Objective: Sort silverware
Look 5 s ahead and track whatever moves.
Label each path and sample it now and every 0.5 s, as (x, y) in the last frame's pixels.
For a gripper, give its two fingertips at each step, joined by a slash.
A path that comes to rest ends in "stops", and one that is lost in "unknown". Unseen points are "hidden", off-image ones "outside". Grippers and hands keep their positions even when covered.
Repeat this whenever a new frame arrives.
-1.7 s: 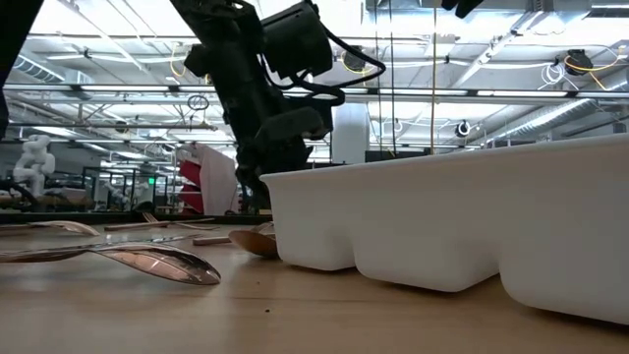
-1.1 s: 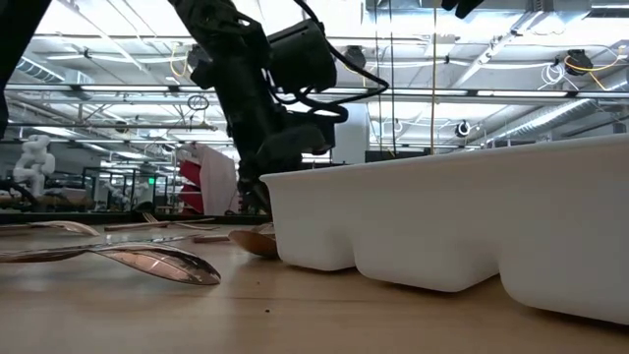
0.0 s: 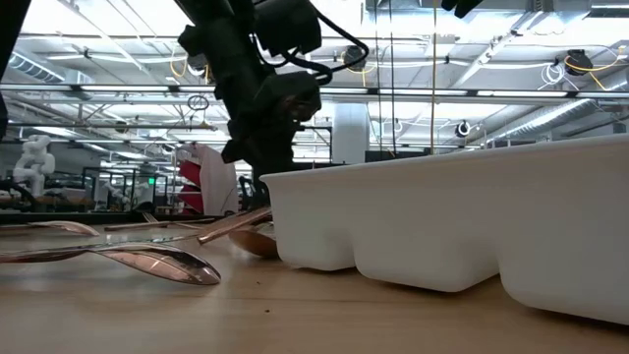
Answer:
copper table knife: (259, 214) (264, 214) (268, 214) (273, 211) (280, 207) (297, 201) (300, 200) hidden hidden hidden hidden
robot's left gripper: (292, 195)/(292, 195) (296, 197)/(296, 197) (300, 195)/(300, 195) (310, 189)/(310, 189) (310, 189)/(310, 189) (320, 183)/(320, 183) (324, 181)/(324, 181) (330, 177)/(330, 177) (323, 182)/(325, 181) (320, 184)/(325, 181) (318, 185)/(322, 182)
robot's right gripper: (445, 14)/(457, 19) (445, 14)/(456, 19) (468, 104)/(491, 99) (427, 146)/(454, 160) (384, 132)/(406, 149) (367, 143)/(388, 158) (348, 160)/(363, 172) (353, 162)/(353, 162) (366, 182)/(376, 190) (374, 188)/(403, 204) (351, 207)/(381, 222)

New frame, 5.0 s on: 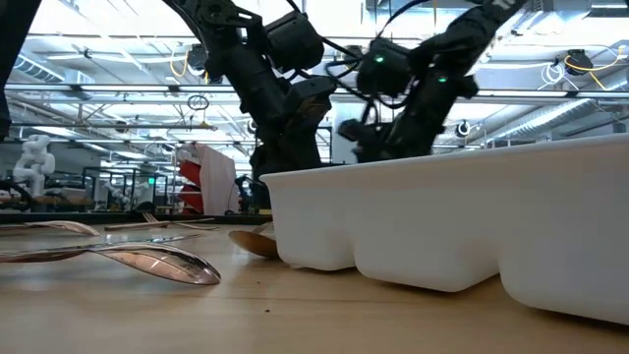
copper table knife: hidden hidden hidden hidden hidden hidden (303, 177) (336, 106) (408, 107) (480, 108) (508, 120)
copper spoon: (270, 243) (270, 243) (270, 243) (279, 242) (289, 242) stops
robot's left gripper: (318, 185)/(322, 182) (315, 187)/(319, 184) (314, 188)/(318, 185) (309, 192)/(312, 189) (284, 191)/(287, 188) (247, 162)/(250, 160) stops
robot's right gripper: (351, 207)/(381, 222) (334, 221)/(361, 234) (330, 220)/(355, 232) (330, 232)/(337, 236) (324, 229)/(324, 229) (309, 197)/(309, 197) (324, 135)/(324, 135) (365, 59)/(365, 59) (480, 7)/(480, 7) (522, 26)/(522, 26) (509, 45)/(509, 45)

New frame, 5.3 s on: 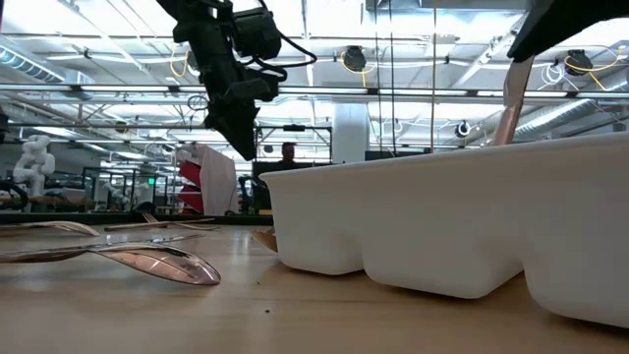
copper table knife: (506, 133) (496, 182) hidden hidden hidden hidden hidden hidden hidden hidden hidden
robot's left gripper: (250, 159)/(253, 158) (254, 158)/(256, 157) (254, 158)/(256, 157) (275, 105)/(277, 101) outside outside outside outside stops
robot's right gripper: (509, 64)/(509, 64) (514, 125)/(517, 128) (508, 137)/(542, 154) (386, 100)/(404, 110) (293, 131)/(309, 146) (237, 140)/(247, 159) (243, 148)/(239, 155) (177, 168)/(170, 168) (168, 182)/(147, 175) (148, 233)/(126, 219) (158, 277)/(134, 260)

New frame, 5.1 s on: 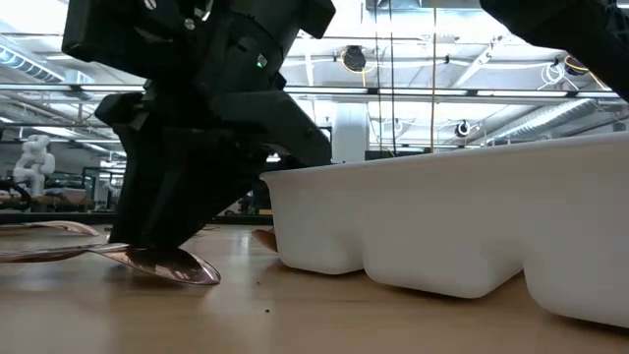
copper table knife: (93, 247) (106, 240) (110, 234) (134, 187) (169, 163) (221, 148) (336, 18) hidden hidden (512, 42) (491, 136)
shiny copper spoon: (103, 260) (128, 256) (136, 259) stops
robot's left gripper: outside (153, 2)/outside (155, 4)/outside (157, 8)/outside (160, 12)/(159, 4) (164, 16)/(163, 10) (165, 17)/(163, 11) (170, 13)/(168, 6) (172, 11)/(171, 4) (174, 16)/(173, 10) (176, 22)/(176, 17)
robot's right gripper: (165, 278)/(145, 264) (191, 270)/(191, 270) (181, 226)/(181, 226) (212, 151)/(212, 151) (243, 89)/(243, 89) (262, 58)/(262, 58) outside outside outside outside (490, 51)/(490, 51)

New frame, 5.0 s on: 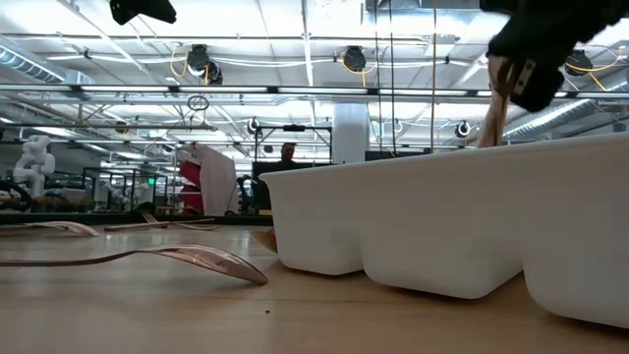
copper table knife: (491, 136) (491, 179) hidden hidden hidden hidden hidden hidden hidden hidden hidden
shiny copper spoon: (136, 259) (136, 259) (93, 270) stops
white cutlery tray: (467, 224) (467, 224) (425, 218) stops
robot's left gripper: (176, 22)/(176, 17) (184, 34)/(185, 29) (195, 33)/(196, 28) stops
robot's right gripper: (490, 51)/(490, 51) (498, 121)/(498, 121) (511, 154)/(511, 155) (486, 153)/(486, 178) (483, 105)/(482, 150) (429, 112)/(430, 157) (438, 146)/(442, 163) (463, 185)/(464, 185) (470, 184)/(470, 184) (466, 186)/(466, 186) (477, 203)/(477, 203)

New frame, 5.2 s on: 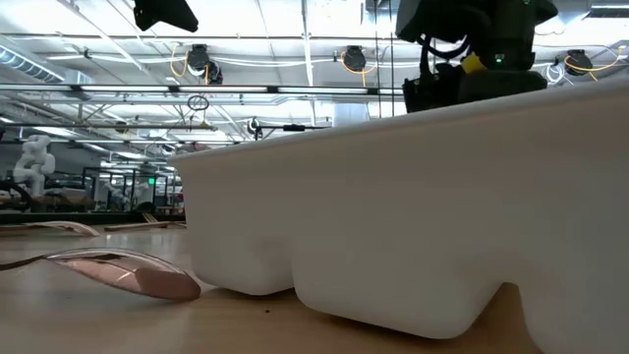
robot's left gripper: (197, 31)/(198, 26) (197, 31)/(198, 26) (197, 31)/(198, 26) (197, 31)/(198, 26) (197, 30)/(198, 26) (226, 39)/(227, 34) (275, 127)/(274, 126) (266, 91)/(268, 87) (251, 97)/(252, 94) (243, 105)/(245, 102) (243, 106)/(244, 103)
robot's right gripper: (471, 208)/(471, 208) (489, 193)/(489, 193) (471, 194)/(471, 194) (472, 194)/(472, 194) (459, 168)/(459, 168) (437, 157)/(438, 159) (448, 165)/(450, 166) (377, 157)/(388, 161) (358, 173)/(359, 173) (371, 210)/(367, 209) (373, 224)/(369, 222)

